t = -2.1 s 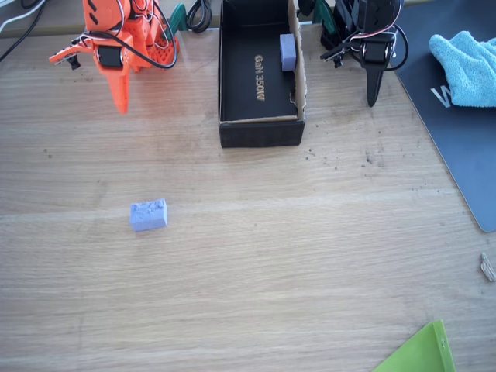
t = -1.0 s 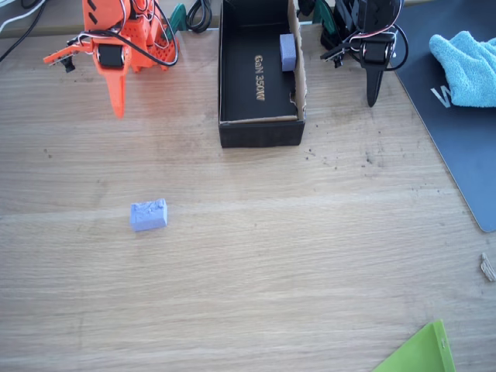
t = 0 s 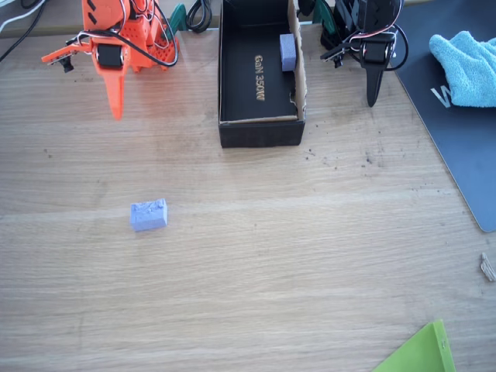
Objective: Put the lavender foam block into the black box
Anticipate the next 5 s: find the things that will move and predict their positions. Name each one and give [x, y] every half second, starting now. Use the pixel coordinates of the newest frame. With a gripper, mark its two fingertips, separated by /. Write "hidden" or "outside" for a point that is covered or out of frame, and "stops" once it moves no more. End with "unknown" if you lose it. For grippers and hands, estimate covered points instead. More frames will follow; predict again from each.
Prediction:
left gripper: [118, 119]/[118, 116] [115, 117]/[115, 114] [110, 108]/[110, 105] [112, 117]/[113, 113] [127, 137]/[127, 133] [128, 141]/[128, 137] [122, 153]/[122, 150] [125, 157]/[125, 153] [129, 161]/[128, 156] [135, 166]/[134, 160] [141, 175]/[139, 164]

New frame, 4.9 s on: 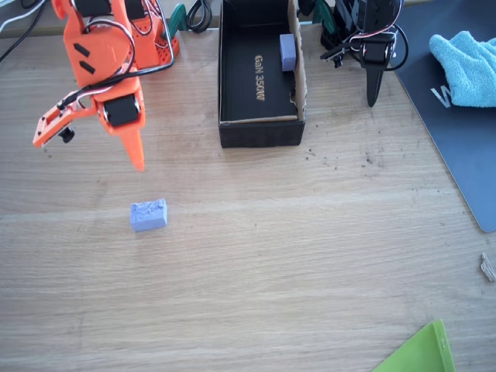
lavender foam block: [149, 215] [149, 215] [149, 215] [149, 215] [149, 215] [149, 215] [149, 215] [148, 213] [144, 188] [141, 121] [186, 96]
left gripper: [141, 170]/[139, 164] [140, 192]/[136, 167] [140, 197]/[136, 171] [146, 194]/[139, 170] [150, 207]/[143, 182] [153, 219]/[146, 192] [156, 230]/[147, 202] [155, 226]/[148, 205] [151, 198]/[144, 181] [152, 130]/[142, 113] [199, 95]/[184, 88]

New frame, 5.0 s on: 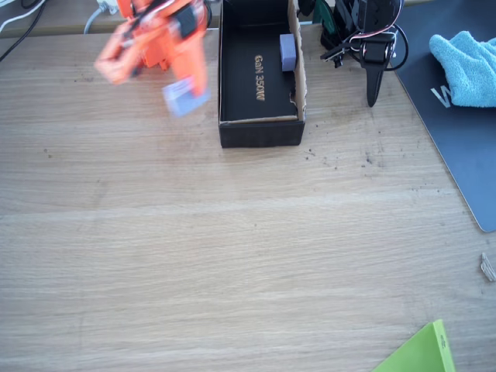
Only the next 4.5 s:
lavender foam block: [186, 96] [256, 20] [268, 66] stops
left gripper: [199, 95]/[184, 88] [265, 10]/[250, 15] [257, 6]/[232, 0] [245, 23]/[218, 18] [179, 87]/[153, 93] [108, 140]/[107, 134] [144, 146]/[143, 142] [146, 142]/[145, 138] [146, 134]/[145, 130] [146, 122]/[145, 119]

